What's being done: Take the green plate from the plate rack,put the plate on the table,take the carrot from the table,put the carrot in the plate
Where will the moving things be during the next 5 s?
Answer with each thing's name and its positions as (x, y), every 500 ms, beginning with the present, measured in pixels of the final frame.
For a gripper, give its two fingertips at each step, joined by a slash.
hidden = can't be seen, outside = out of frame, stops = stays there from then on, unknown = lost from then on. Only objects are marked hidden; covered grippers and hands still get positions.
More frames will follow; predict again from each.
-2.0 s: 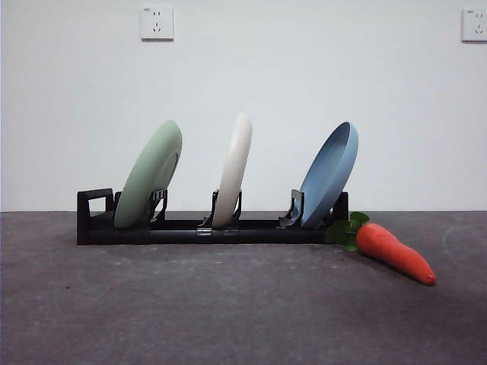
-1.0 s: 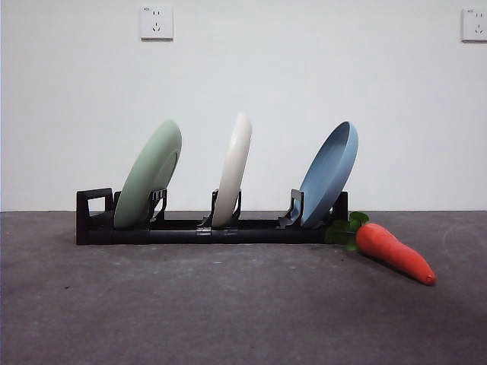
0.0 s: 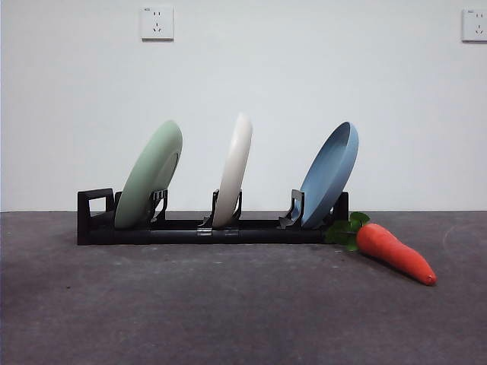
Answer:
green plate: (149, 174) (149, 174) (149, 174) (149, 174) (149, 173) (148, 152) (143, 68) (157, 85) (195, 239) (202, 265) (202, 267)
left gripper: outside outside outside (129, 100)/(177, 80) (145, 152)/(190, 149) (156, 119)/(170, 123) (152, 27)/(163, 31) (172, 53)/(180, 59) (188, 241)/(206, 258) (195, 206)/(221, 221) (219, 54)/(254, 50)

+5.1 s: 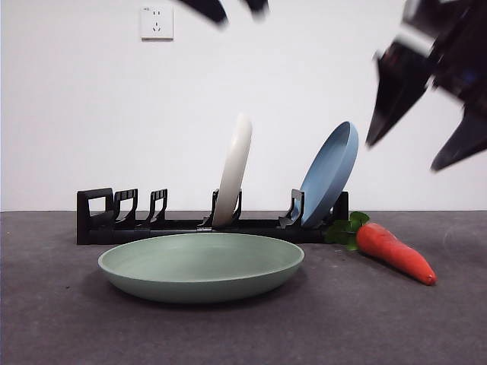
orange carrot with green leaves: (384, 248) (384, 248) (383, 241) (267, 190) (211, 227) (205, 249) stops
right gripper: (369, 145)/(434, 169) (345, 240)/(409, 245) (362, 237)/(391, 233) (253, 183)/(284, 183) (199, 223)/(233, 224) (193, 159)/(257, 182) outside outside outside outside outside

